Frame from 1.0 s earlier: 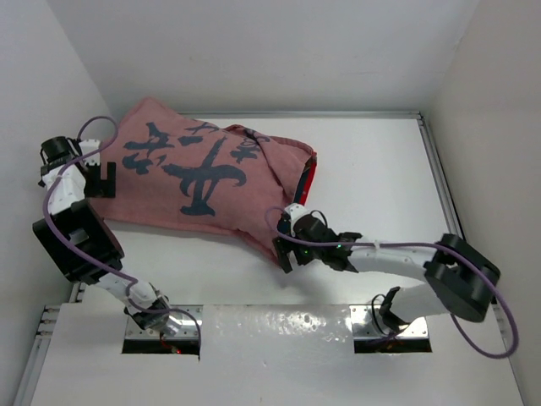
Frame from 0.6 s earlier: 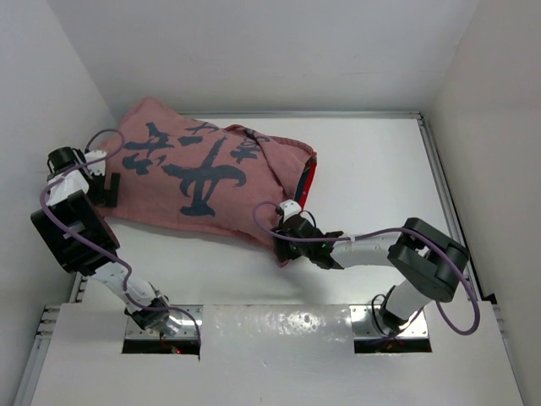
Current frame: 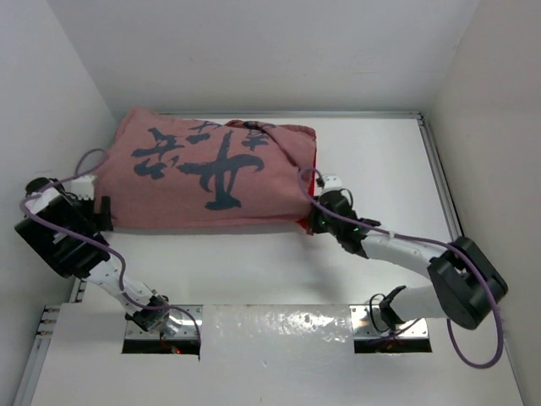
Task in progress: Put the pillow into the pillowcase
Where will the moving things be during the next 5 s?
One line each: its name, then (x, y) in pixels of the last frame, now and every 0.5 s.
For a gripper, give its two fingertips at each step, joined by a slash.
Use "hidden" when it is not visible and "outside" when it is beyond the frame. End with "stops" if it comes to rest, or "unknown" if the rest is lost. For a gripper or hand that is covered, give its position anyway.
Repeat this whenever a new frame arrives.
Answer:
pillow in red and pink printed pillowcase: (209, 173) (214, 173) (209, 157) (224, 159) (258, 176) (275, 177) (310, 178) (314, 138) (322, 136) stops
robot's left gripper: (87, 228)/(113, 229) (111, 235)/(136, 246) (88, 188)/(88, 188) (43, 79)/(43, 79) (84, 107)/(84, 107) (119, 108)/(119, 108) (192, 102)/(192, 102) (189, 99)/(213, 111) (172, 74)/(202, 83) (194, 135)/(219, 144) (147, 195)/(177, 202)
robot's right gripper: (308, 218)/(308, 218) (317, 219)/(317, 219) (317, 174)/(317, 174) (418, 91)/(418, 91) (451, 139)/(451, 139) (444, 144)/(444, 144) (447, 148)/(447, 148) (430, 134)/(460, 138) (427, 140)/(463, 149) (389, 179)/(421, 187) (382, 223)/(410, 238)

